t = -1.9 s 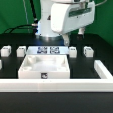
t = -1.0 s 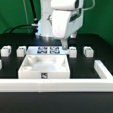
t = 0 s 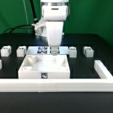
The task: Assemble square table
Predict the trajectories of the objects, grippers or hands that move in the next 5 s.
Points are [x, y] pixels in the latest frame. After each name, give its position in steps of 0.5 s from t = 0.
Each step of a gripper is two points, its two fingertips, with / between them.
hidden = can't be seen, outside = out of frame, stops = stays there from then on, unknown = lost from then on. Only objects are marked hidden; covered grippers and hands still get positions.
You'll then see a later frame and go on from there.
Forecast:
white square tabletop: [45, 67] [45, 67] [45, 67] [45, 67] [45, 67] [47, 67] [56, 68] [68, 69] [76, 70] [77, 70] [77, 70]
gripper: [55, 54]/[55, 48] [52, 55]/[53, 48] [50, 59]/[49, 53] [50, 63]/[50, 57] [50, 60]/[50, 59] [50, 60]/[50, 59] [57, 60]/[57, 60] [68, 62]/[68, 61] [75, 63]/[75, 63] [76, 64]/[76, 63] [77, 67]/[74, 61]

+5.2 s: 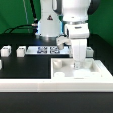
gripper: [77, 67]/[74, 61] [77, 59]/[77, 54] [77, 55]/[79, 50] [72, 52]/[83, 49] [72, 52]/[87, 49] [81, 49]/[95, 47] [82, 49]/[96, 47] [81, 48]/[95, 47] [81, 47]/[95, 46] [81, 48]/[95, 47] [81, 50]/[94, 49]

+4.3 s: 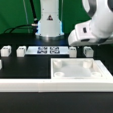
white table leg with tags: [89, 52] [89, 52] [88, 52] [88, 52] [88, 48] [88, 44] [88, 41] [90, 39] [89, 40] [88, 41] [89, 44]
gripper: [81, 47]/[95, 46] [81, 49]/[94, 48] [81, 52]/[94, 51] [84, 52]/[92, 51] [84, 52]/[90, 51] [83, 41]/[90, 40] [84, 43]/[91, 42] [85, 38]/[92, 37] [85, 40]/[92, 39] [84, 39]/[92, 38] [81, 40]/[90, 40]

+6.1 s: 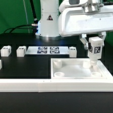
white table leg with tags: [95, 50] [97, 53] [98, 58] [97, 60] [97, 62] [98, 63] stops
gripper: [90, 48]/[99, 47] [92, 51]/[101, 49] [93, 56]/[102, 55] [92, 57]/[101, 56] [92, 61]/[100, 59] [93, 61]/[101, 60] [93, 61]/[101, 60] [88, 62]/[106, 59] [89, 52]/[108, 50] [90, 56]/[110, 53] [89, 57]/[108, 53]

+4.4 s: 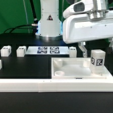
gripper: [89, 56]/[108, 53] [89, 57]/[109, 53] [88, 57]/[107, 54] [93, 57]/[102, 55] [92, 56]/[102, 56] [92, 56]/[102, 57] [94, 55]/[102, 57] [93, 54]/[106, 58] [90, 55]/[111, 57] [90, 57]/[112, 56] [91, 58]/[109, 55]

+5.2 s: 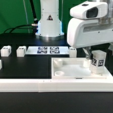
gripper: [92, 58]/[107, 55] [94, 58]/[102, 56] [93, 58]/[102, 57] [92, 57]/[102, 58] [93, 57]/[101, 59] [93, 57]/[103, 60] [89, 56]/[109, 60] [88, 57]/[110, 59] [87, 60]/[108, 58] [89, 61]/[106, 57] [93, 60]/[101, 58]

